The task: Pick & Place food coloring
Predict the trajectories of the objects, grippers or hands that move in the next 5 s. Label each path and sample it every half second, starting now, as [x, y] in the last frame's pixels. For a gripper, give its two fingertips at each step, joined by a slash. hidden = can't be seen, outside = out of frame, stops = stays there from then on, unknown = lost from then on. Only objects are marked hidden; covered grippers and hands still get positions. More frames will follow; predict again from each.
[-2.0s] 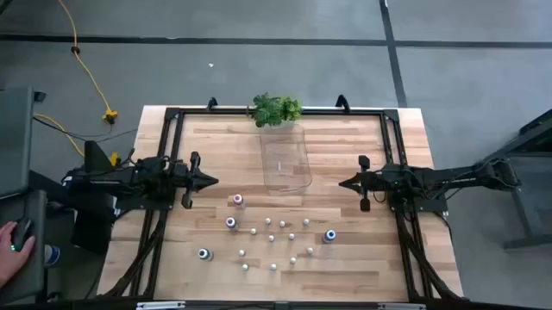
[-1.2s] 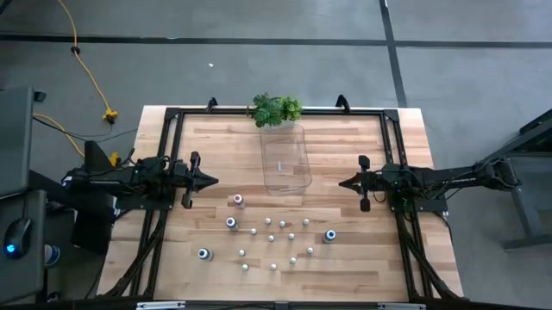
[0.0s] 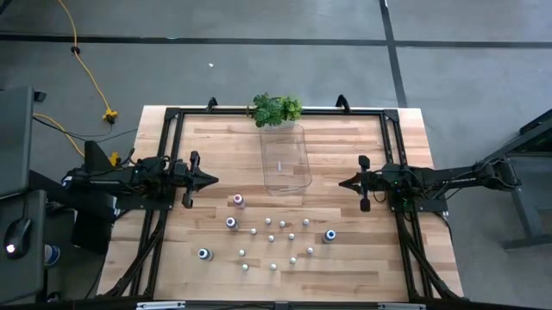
left gripper: [218, 181]/[218, 179] [218, 182]/[218, 180] [220, 178]/[220, 177] [224, 171]/[224, 169] [222, 169]/[223, 164] [220, 178]/[223, 167] [225, 193]/[231, 178] [229, 204]/[238, 186] [233, 207]/[241, 191] [236, 207]/[242, 192] [237, 205]/[242, 190]

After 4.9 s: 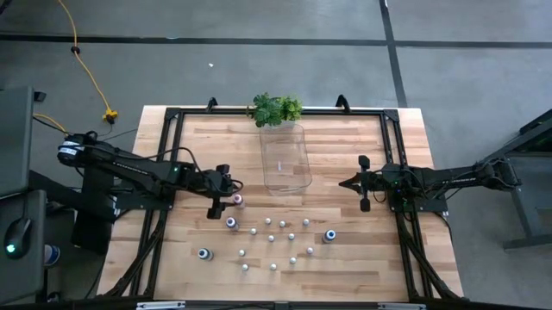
pink food coloring bottle: [239, 201] [239, 201] [239, 201] [240, 201] [244, 188] [249, 165] [257, 149] [265, 143] [269, 139] stops
left gripper: [237, 205]/[242, 190] [237, 206]/[242, 191] [239, 204]/[242, 195] [239, 204]/[241, 195] [243, 190]/[244, 181] [250, 167]/[248, 159] [260, 151]/[255, 143] [268, 144]/[262, 138] [273, 140]/[266, 135] stops

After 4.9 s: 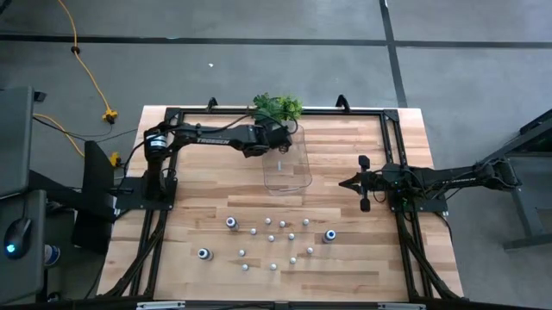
left gripper: [273, 141]/[266, 137] [275, 142]/[264, 135] [278, 143]/[264, 135] [286, 151]/[276, 141] [293, 196]/[293, 182] [302, 217]/[307, 203] [312, 229]/[319, 216] [322, 234]/[329, 221] [324, 237]/[332, 224] stops

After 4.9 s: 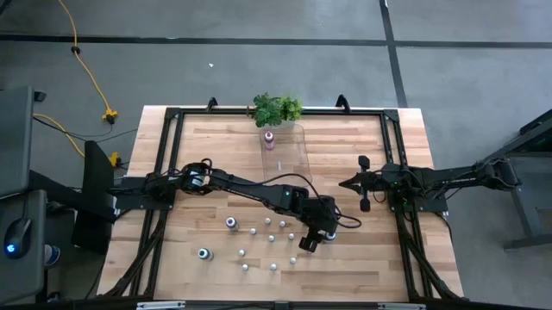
left gripper: [326, 240]/[334, 228] [326, 240]/[333, 229] [327, 240]/[332, 230] [327, 239]/[332, 231] [327, 239]/[332, 230] [327, 239]/[332, 230] [322, 223]/[325, 214] [313, 197]/[313, 189] [304, 171]/[301, 163] [297, 156]/[292, 149] [291, 150]/[284, 144]

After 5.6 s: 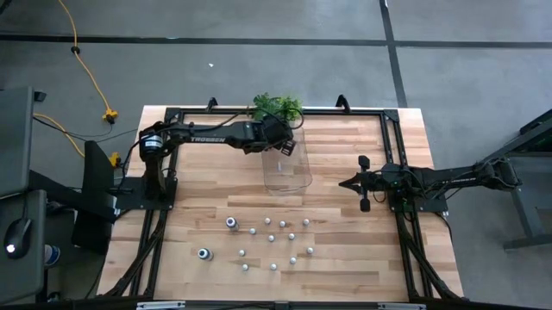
left gripper: [283, 143]/[275, 138] [283, 143]/[275, 138] [285, 144]/[273, 136] [287, 142]/[274, 134] [292, 141]/[280, 133] [287, 161]/[282, 149] [264, 187]/[266, 172] [230, 208]/[236, 193] [226, 217]/[234, 203] [223, 226]/[232, 212] [226, 229]/[235, 216]

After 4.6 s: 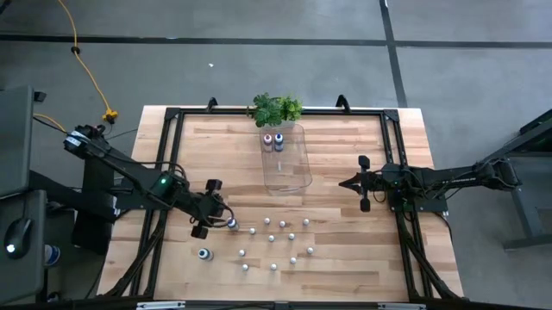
purple food coloring bottle: [232, 224] [232, 224] [232, 224] [233, 224] [233, 224] [234, 225] [242, 211] [261, 184] [284, 161] hidden hidden
left gripper: [223, 227]/[231, 214] [227, 229]/[235, 217] [229, 229]/[235, 219] [229, 229]/[236, 219] [230, 228]/[236, 219] [231, 228]/[236, 220] [240, 214]/[243, 204] [260, 185]/[260, 176] [288, 158]/[283, 150] [296, 144]/[289, 138] [294, 143]/[286, 138]

